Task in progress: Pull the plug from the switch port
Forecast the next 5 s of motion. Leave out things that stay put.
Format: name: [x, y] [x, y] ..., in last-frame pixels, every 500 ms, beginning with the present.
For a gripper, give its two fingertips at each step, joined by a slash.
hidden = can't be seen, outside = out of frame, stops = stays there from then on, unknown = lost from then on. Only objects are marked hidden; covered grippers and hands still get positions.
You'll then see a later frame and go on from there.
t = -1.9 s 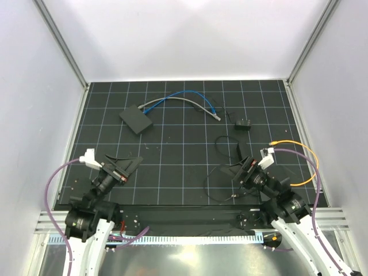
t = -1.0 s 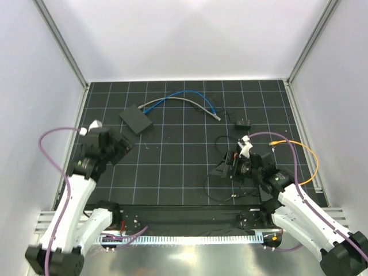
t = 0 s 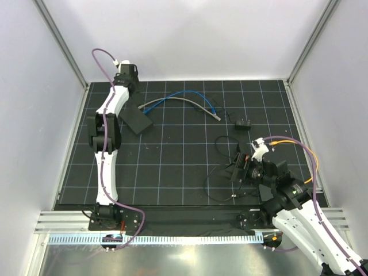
small black network switch: [136, 120] [136, 120] [137, 121] [140, 127] [143, 133] stops
blue ethernet cable: [182, 93] [182, 93] [183, 94] [186, 97] [189, 101] stops
grey ethernet cable: [181, 100] [181, 100] [182, 101] [184, 104] [186, 108] stops
robot's left gripper: [126, 93]/[136, 90] [127, 100]/[135, 97] [131, 107]/[137, 106] [135, 115]/[140, 113] [139, 120]/[145, 117] [137, 116]/[142, 112] [147, 130]/[149, 129] [146, 130]/[146, 130] stops
robot's right gripper: [220, 172]/[233, 175] [215, 165]/[229, 170] [210, 157]/[224, 162] [193, 138]/[206, 144] [174, 122]/[186, 130] [164, 117]/[172, 123] [157, 120]/[162, 124] [153, 125]/[157, 129] stops

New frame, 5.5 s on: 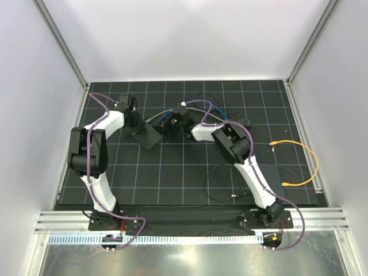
blue ethernet cable: [191, 102] [191, 101] [190, 100] [190, 100] [190, 98] [189, 97] [190, 95] [198, 94] [198, 97] [186, 99] [184, 99]
robot's left gripper: [147, 132]/[147, 132] [147, 131]/[147, 131] [148, 131]/[148, 131] [148, 131]/[148, 131] [147, 131]/[147, 131] [147, 130]/[147, 130] [148, 130]/[148, 130] [148, 129]/[148, 129] [147, 131]/[147, 131] [143, 124]/[143, 124] [137, 119]/[137, 119]
robot's right gripper: [154, 126]/[155, 127] [156, 124]/[157, 125] [163, 121]/[163, 121] [155, 124]/[157, 127] [152, 124]/[154, 126] [154, 124]/[154, 124] [155, 122]/[155, 122] [163, 115]/[163, 116] [165, 122]/[165, 122] [159, 111]/[159, 111] [170, 144]/[170, 144]

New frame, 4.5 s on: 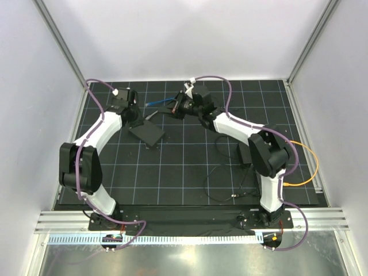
blue ethernet cable: [185, 99] [184, 99] [185, 99] [186, 98] [181, 87] [152, 98] [125, 136] [122, 142] [121, 145] stops
robot's left gripper: [142, 124]/[142, 124] [137, 119]/[137, 119] [143, 121]/[143, 121] [144, 124]/[144, 124] [140, 126]/[140, 126] [130, 119]/[130, 119] [125, 118]/[126, 117] [133, 117]/[134, 116] [141, 118]/[142, 118] [143, 123]/[144, 123] [133, 119]/[138, 116]
robot's right gripper: [159, 113]/[159, 113] [171, 142]/[172, 142] [194, 117]/[203, 118] [204, 120]/[209, 120] [201, 108]/[202, 108] [169, 108]/[170, 108] [142, 152]/[142, 152] [147, 167]/[151, 167] [156, 138]/[163, 139] [152, 117]/[159, 118] [151, 124]/[157, 124]

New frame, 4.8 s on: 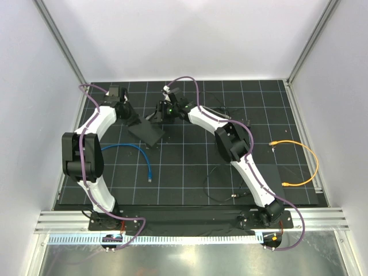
robot's left gripper: [139, 123]/[140, 122] [131, 108]/[139, 104] [138, 120]/[145, 116] [139, 127]/[146, 123] [136, 125]/[141, 122] [141, 134]/[143, 133] [142, 136]/[143, 135] stops
robot's right gripper: [151, 123]/[158, 123] [150, 124]/[156, 125] [151, 127]/[156, 128] [153, 131]/[158, 133] [151, 122]/[154, 125] [152, 123]/[154, 126] [148, 125]/[151, 127] [149, 126]/[149, 126] [149, 125]/[149, 125] [150, 122]/[152, 124] [147, 123]/[150, 126]

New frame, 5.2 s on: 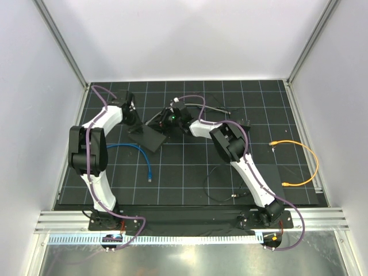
small black network switch: [147, 138] [146, 140] [145, 143] [147, 145] [149, 146] [151, 147] [151, 147] [151, 147] [153, 144] [155, 142] [156, 142]
grey ethernet cable: [186, 105] [186, 107] [186, 109] [189, 110] [191, 111] [192, 112] [193, 112] [192, 111] [193, 109] [196, 108] [197, 108]
robot's left gripper: [141, 133]/[142, 132] [134, 127]/[137, 126] [133, 131]/[138, 128] [140, 133]/[145, 129] [142, 133]/[147, 130] [144, 133]/[148, 130] [144, 133]/[148, 130] [144, 133]/[148, 130] [145, 132]/[149, 129] [143, 131]/[148, 128] [154, 135]/[156, 134]
robot's right gripper: [149, 126]/[151, 128] [153, 134]/[155, 137] [150, 127]/[154, 131] [152, 128]/[155, 132] [154, 130]/[156, 133] [153, 131]/[155, 134] [152, 132]/[154, 135] [152, 133]/[153, 134] [154, 129]/[155, 130] [156, 127]/[156, 129] [158, 128]/[159, 129]

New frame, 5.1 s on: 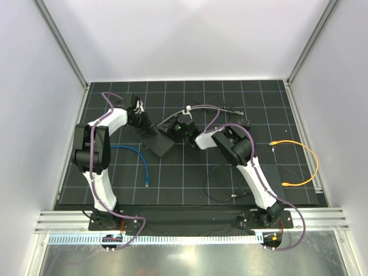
grey ethernet cable: [197, 108] [197, 108] [201, 106] [210, 102] [204, 104] [200, 117] [201, 135] [202, 138] [185, 139] [140, 142] [110, 144]
robot's left gripper: [154, 136]/[157, 134] [154, 136]/[156, 135] [155, 135]/[157, 134] [155, 135]/[157, 134] [151, 135]/[158, 132] [164, 127]/[171, 122] [189, 148]/[196, 143] [204, 144]/[204, 144] [192, 138]/[192, 138] [144, 138]/[144, 138] [116, 148]/[116, 148]
robot's right gripper: [158, 128]/[159, 128] [159, 126]/[160, 127] [161, 124]/[162, 125] [171, 117]/[171, 118] [170, 124]/[171, 125] [187, 158]/[187, 158] [198, 180]/[199, 180] [199, 178]/[201, 179] [208, 137]/[220, 140] [213, 141]/[226, 144] [211, 144]/[224, 147]

